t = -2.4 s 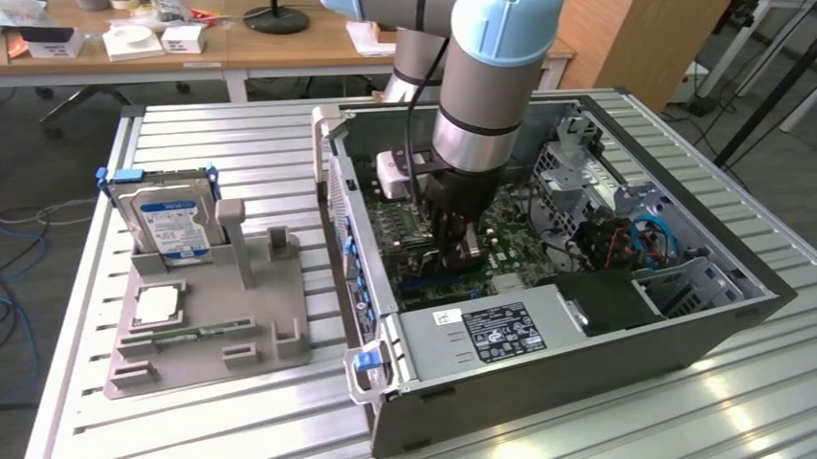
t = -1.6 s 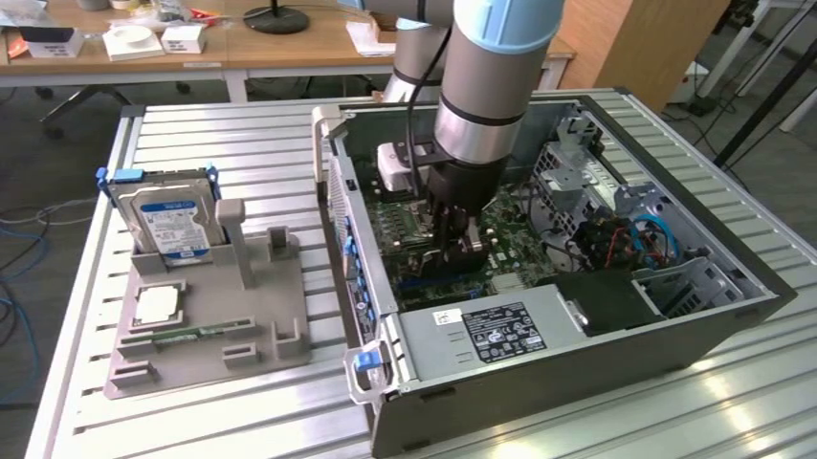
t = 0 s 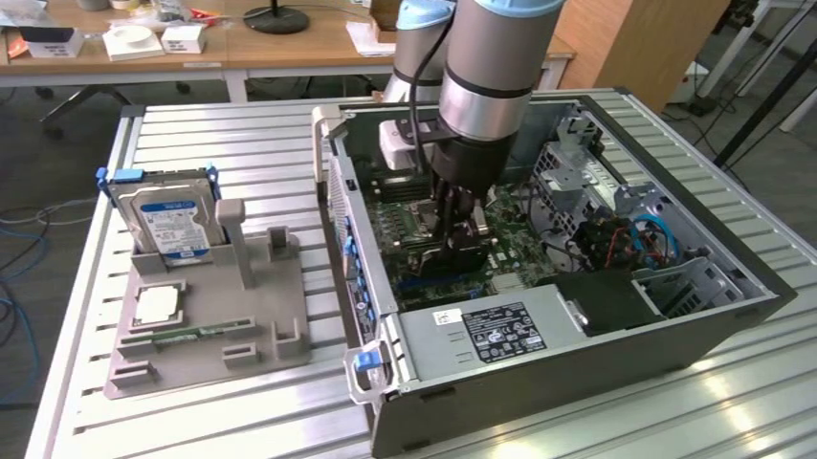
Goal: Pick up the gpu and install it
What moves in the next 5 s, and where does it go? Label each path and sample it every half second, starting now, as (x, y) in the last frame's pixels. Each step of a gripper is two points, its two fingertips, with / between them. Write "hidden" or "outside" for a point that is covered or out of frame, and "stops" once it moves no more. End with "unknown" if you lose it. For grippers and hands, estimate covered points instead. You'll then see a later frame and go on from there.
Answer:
gripper: (442, 238)/(448, 253) (443, 234)/(450, 249) (444, 228)/(451, 243) (446, 222)/(453, 237) (448, 215)/(455, 231) (449, 208)/(457, 224) (451, 200)/(459, 216) (452, 197)/(460, 213) stops

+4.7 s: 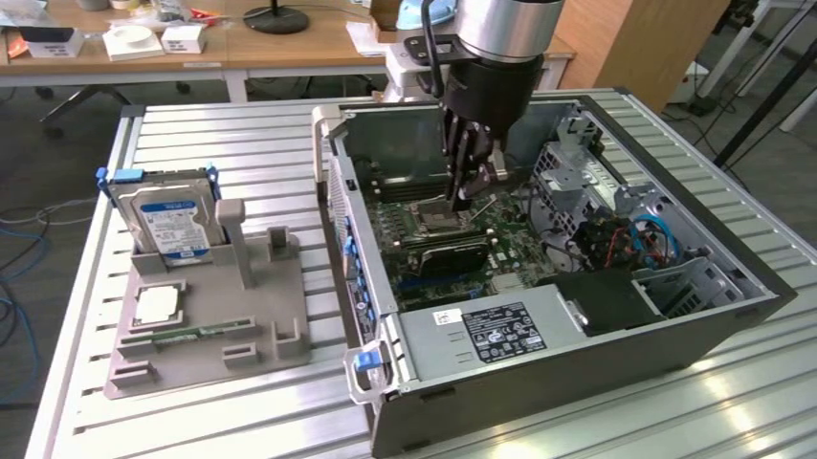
gripper: (452, 198)/(459, 212) (455, 204)/(456, 206) (456, 205)/(456, 205) (455, 208)/(455, 208) (453, 214)/(453, 214) (452, 220)/(452, 220) (451, 225)/(451, 225) stops

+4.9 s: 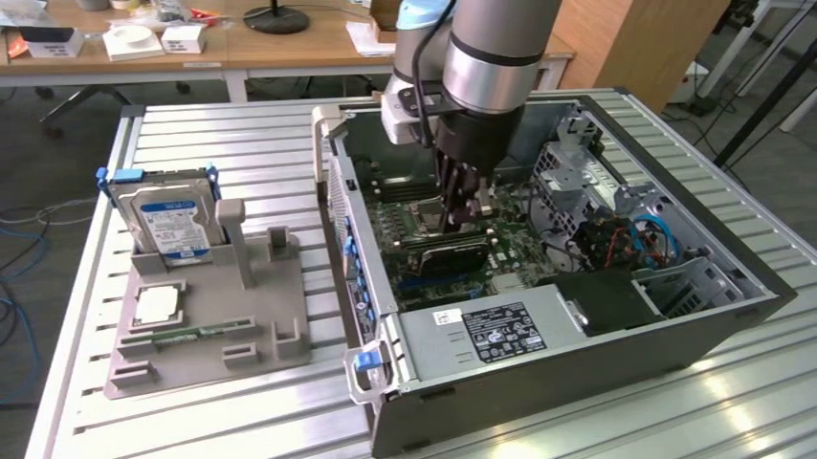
gripper: (448, 230)/(448, 230) (447, 235)/(447, 235) (446, 239)/(446, 239) stops

